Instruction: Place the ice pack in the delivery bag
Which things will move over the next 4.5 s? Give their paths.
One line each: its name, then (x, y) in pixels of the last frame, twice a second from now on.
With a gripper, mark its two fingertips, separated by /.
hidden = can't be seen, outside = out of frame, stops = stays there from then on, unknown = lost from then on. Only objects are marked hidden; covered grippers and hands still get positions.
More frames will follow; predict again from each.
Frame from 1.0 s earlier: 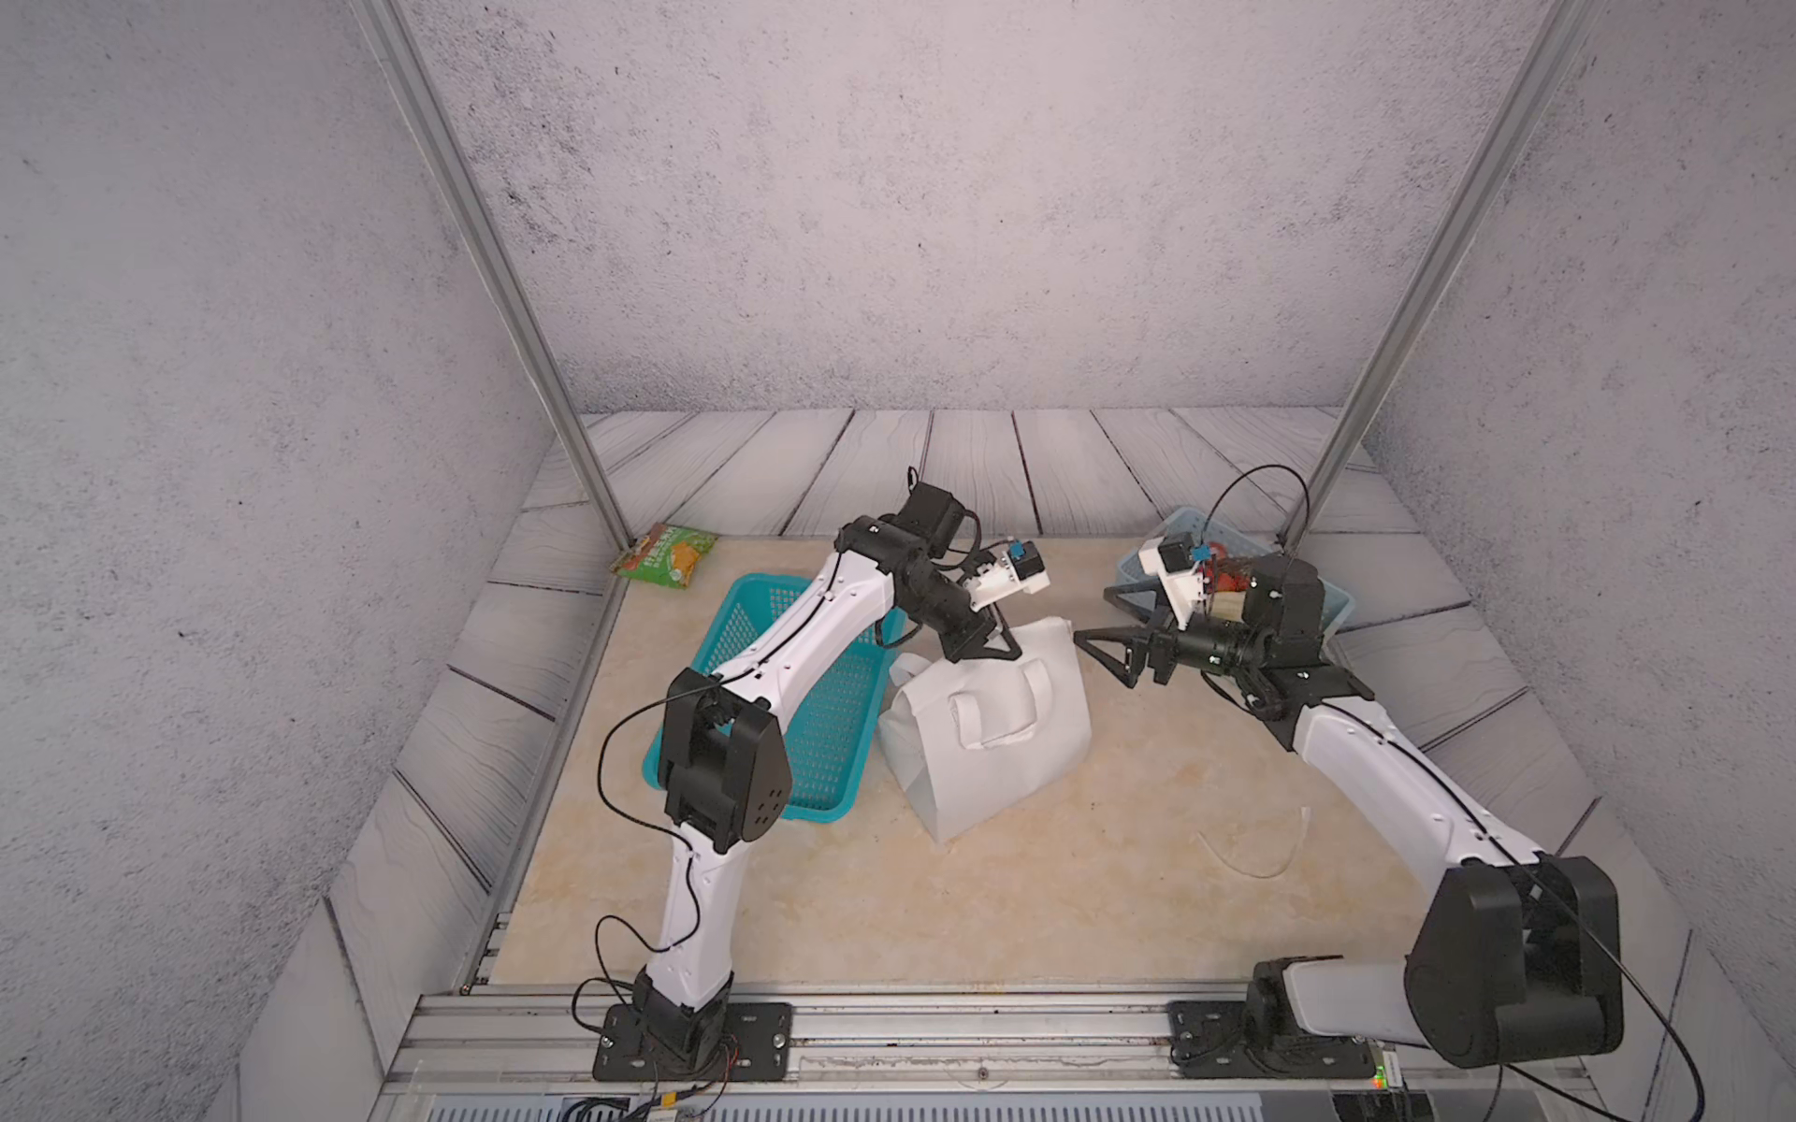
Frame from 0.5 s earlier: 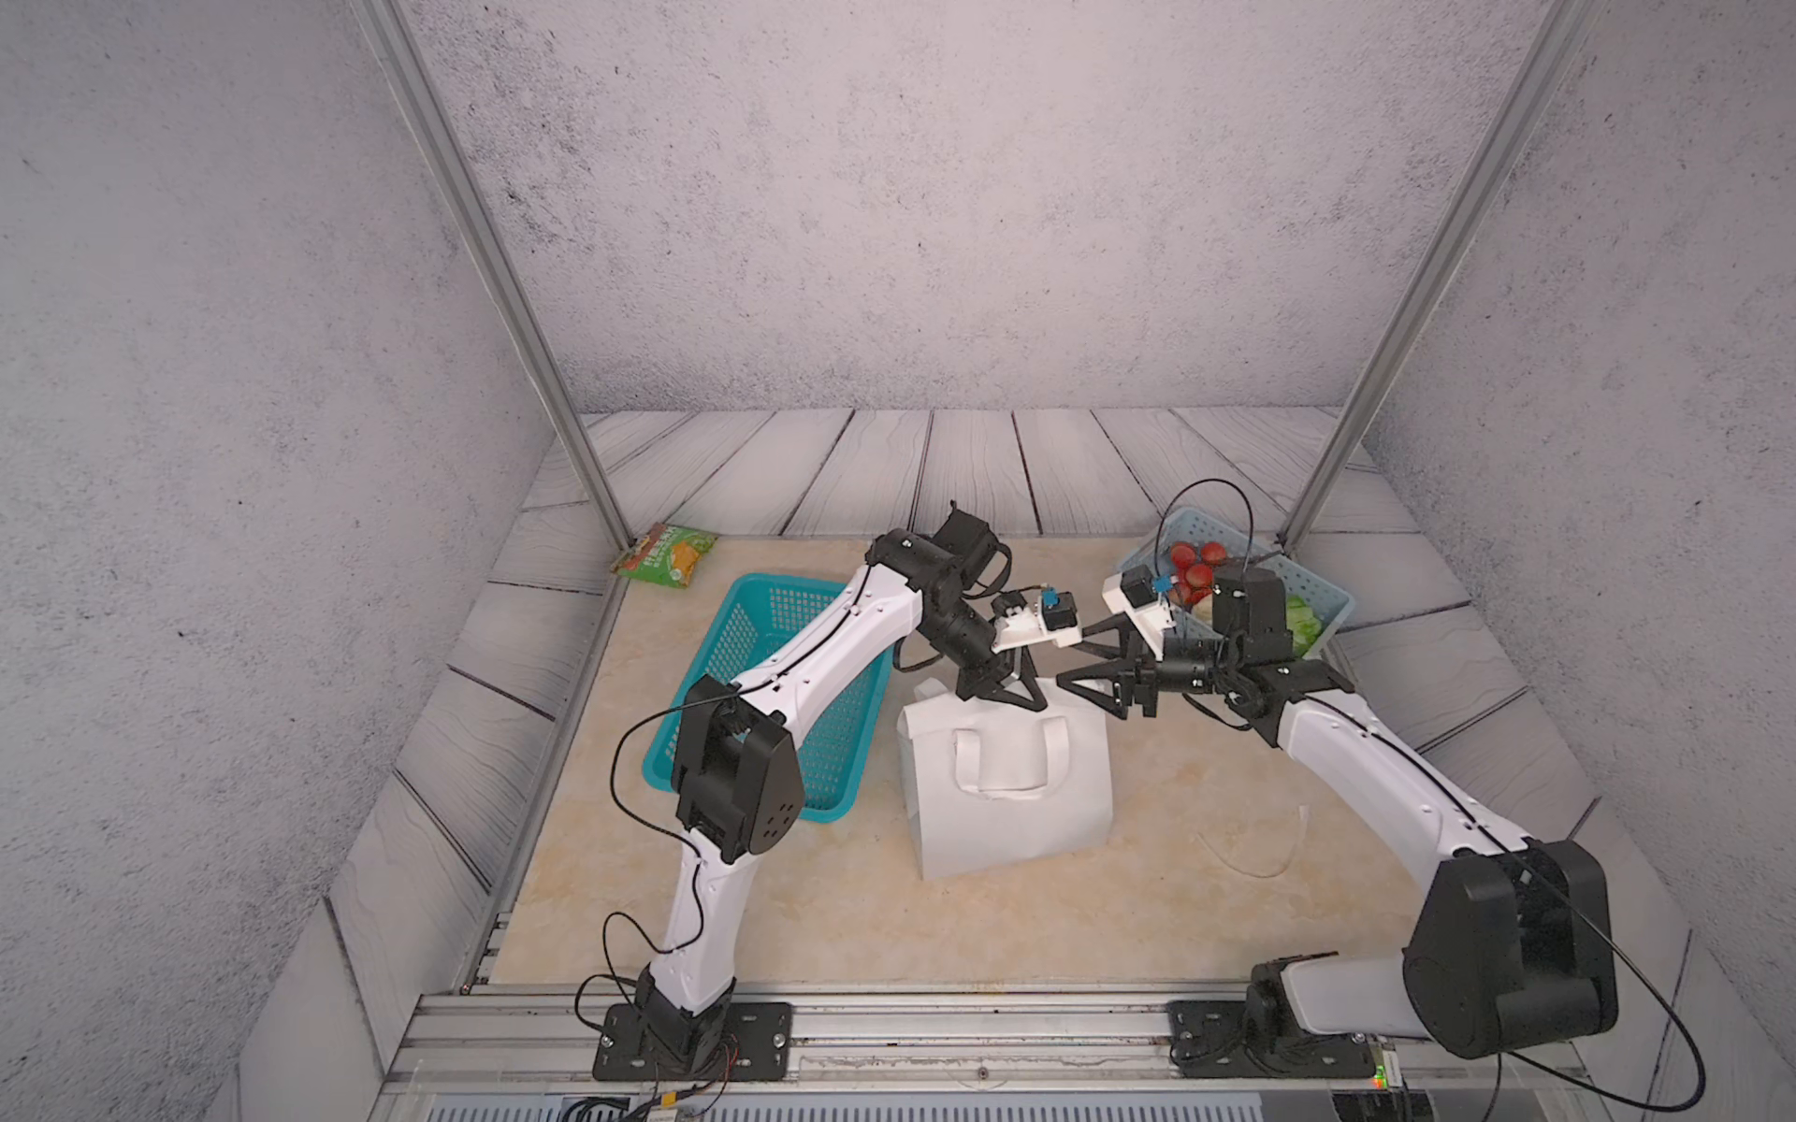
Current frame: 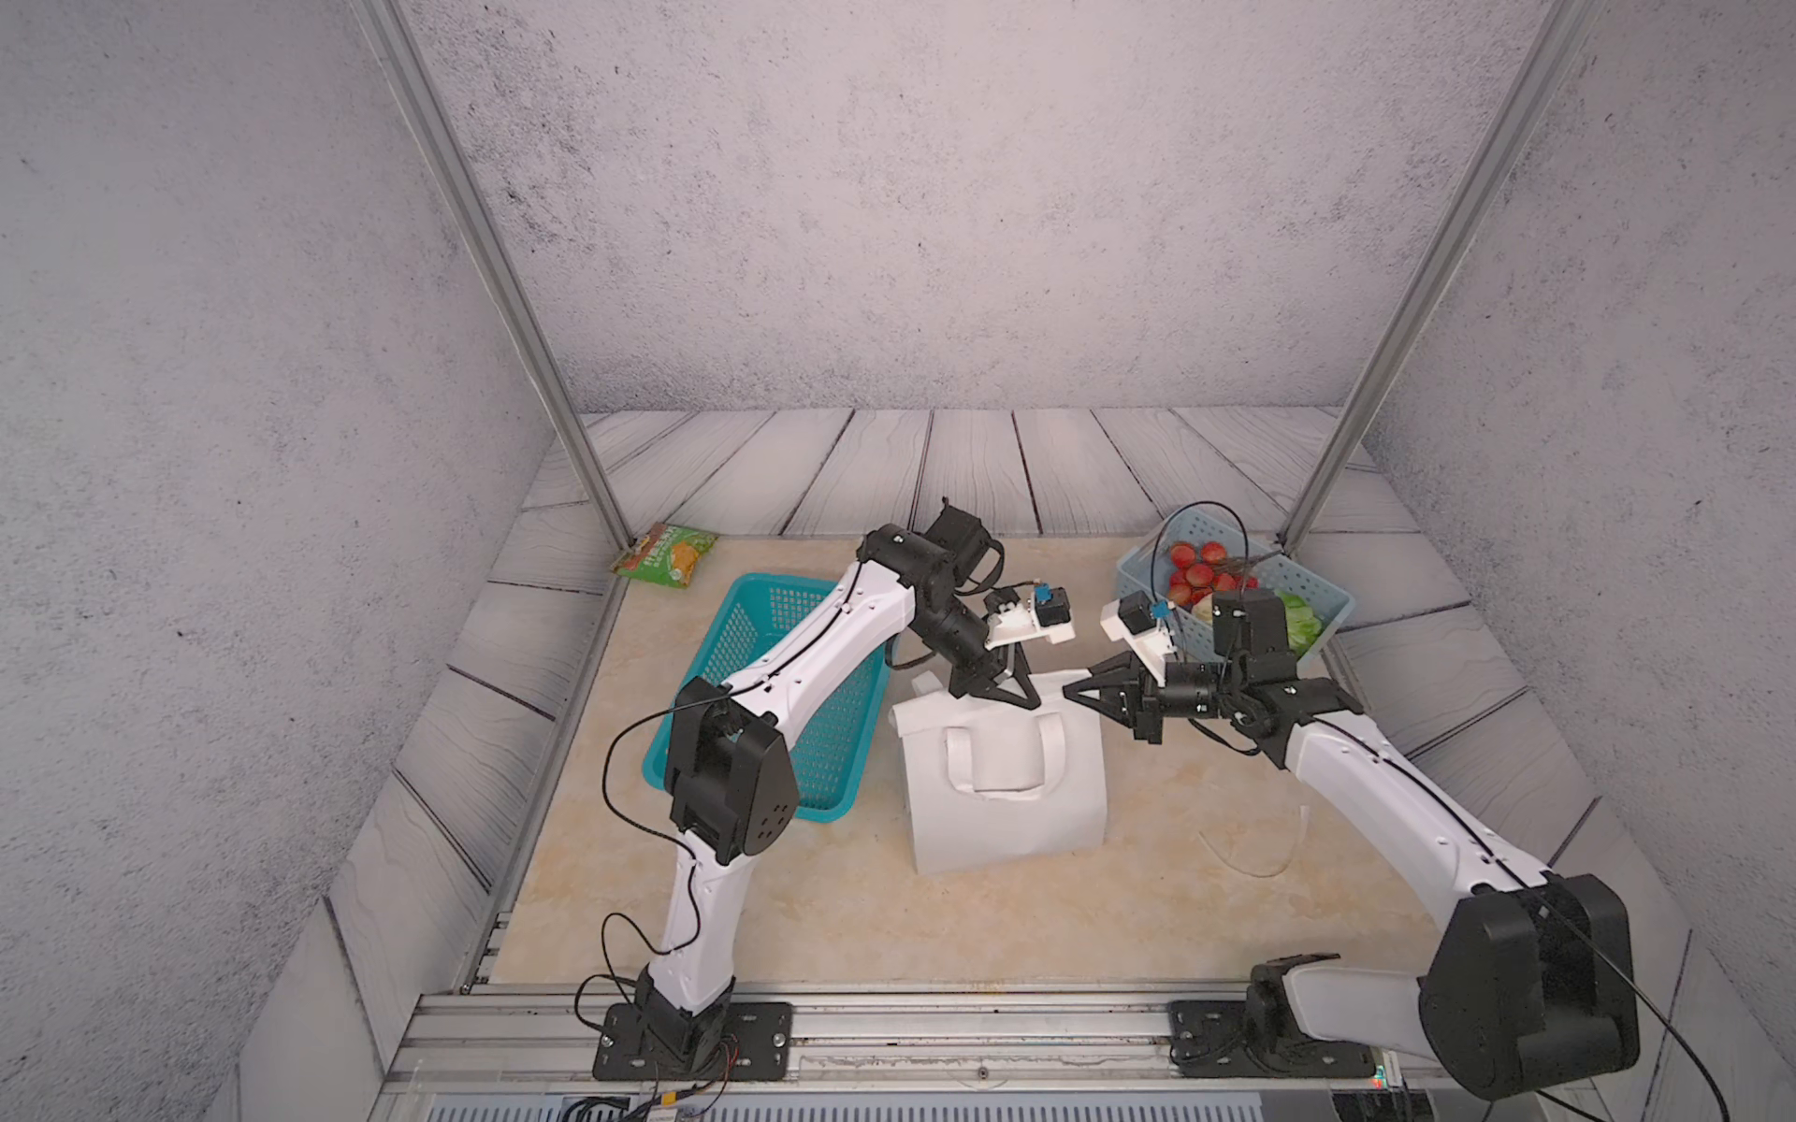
white delivery bag: (1002, 766) (1017, 745) (1036, 735) stops
teal plastic basket: (777, 696) (778, 696) (786, 696) (786, 696) (786, 695) (791, 685) (822, 687) stops
robot's left gripper: (1039, 704)/(1039, 706) (1055, 672)/(1056, 689) (782, 564)/(853, 612) (685, 716)/(765, 720) (698, 677)/(772, 679) (661, 702)/(732, 695) (690, 671)/(758, 670) stops
robot's right gripper: (1063, 693)/(1064, 688) (1085, 674)/(1085, 674) (1143, 643)/(1213, 616) (1235, 729)/(1310, 749) (1205, 689)/(1279, 701) (1191, 687)/(1260, 699) (1195, 685)/(1266, 698) (1203, 699)/(1275, 715) (1191, 668)/(1262, 681) (1199, 702)/(1271, 717)

